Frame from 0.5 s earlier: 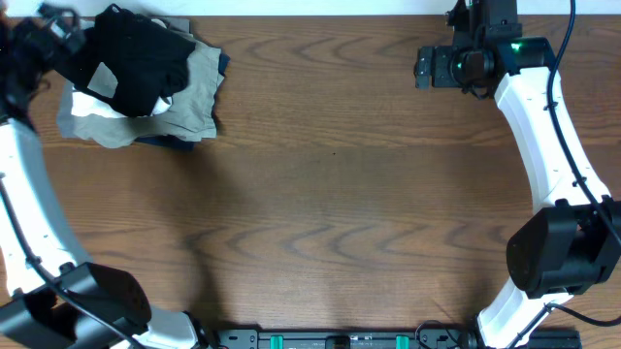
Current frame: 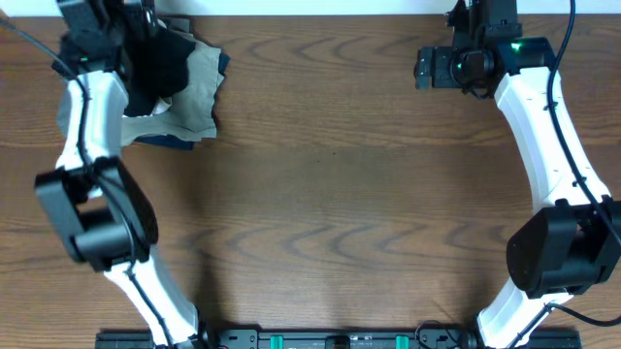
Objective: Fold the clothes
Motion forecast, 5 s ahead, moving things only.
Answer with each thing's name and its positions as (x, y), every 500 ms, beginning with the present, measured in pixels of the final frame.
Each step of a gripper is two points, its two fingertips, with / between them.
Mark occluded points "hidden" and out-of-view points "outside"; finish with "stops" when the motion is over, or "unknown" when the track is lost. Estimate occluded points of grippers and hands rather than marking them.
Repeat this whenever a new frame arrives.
robot's left gripper: outside/(143, 1) (103, 41)/(148, 42) (96, 53)/(143, 51) (42, 27)/(102, 19) (45, 30)/(104, 23) (45, 30)/(104, 23) (45, 31)/(104, 23) (45, 31)/(104, 22) (45, 31)/(104, 22) (45, 31)/(104, 22) (50, 58)/(109, 49)
robot's right gripper: (416, 70)/(464, 71) (416, 71)/(464, 72) (416, 66)/(464, 66) (439, 28)/(498, 24) (452, 36)/(518, 29) (460, 69)/(523, 63) (456, 171)/(511, 167) (445, 199)/(500, 188) stops

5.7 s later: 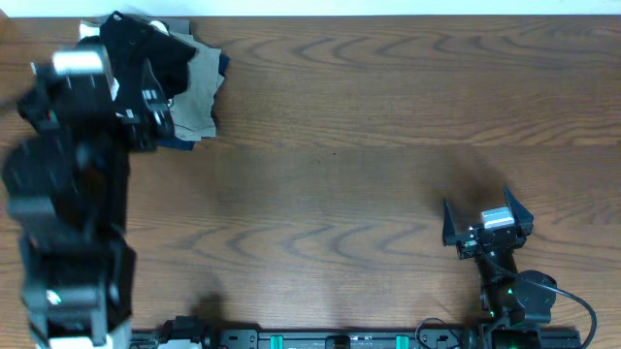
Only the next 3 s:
robot's left gripper: (70, 70)/(151, 69) (138, 165)/(196, 159) (147, 180)/(203, 174) stops

